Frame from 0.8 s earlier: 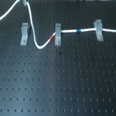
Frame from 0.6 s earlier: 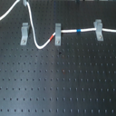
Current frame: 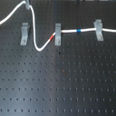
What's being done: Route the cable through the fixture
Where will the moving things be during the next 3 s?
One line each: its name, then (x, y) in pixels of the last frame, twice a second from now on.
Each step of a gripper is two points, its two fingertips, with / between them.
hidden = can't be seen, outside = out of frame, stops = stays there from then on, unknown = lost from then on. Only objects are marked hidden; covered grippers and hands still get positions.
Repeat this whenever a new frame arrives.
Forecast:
white cable with colored bands: (50, 40) (51, 43) (51, 43) (51, 41) (52, 39) (53, 36) (55, 33)
robot gripper: (28, 9)/(27, 7) (30, 17)/(29, 14) (29, 22)/(29, 20) (26, 25)/(25, 22) (21, 27)/(21, 24) (18, 31)/(18, 28) (16, 35)/(16, 32)

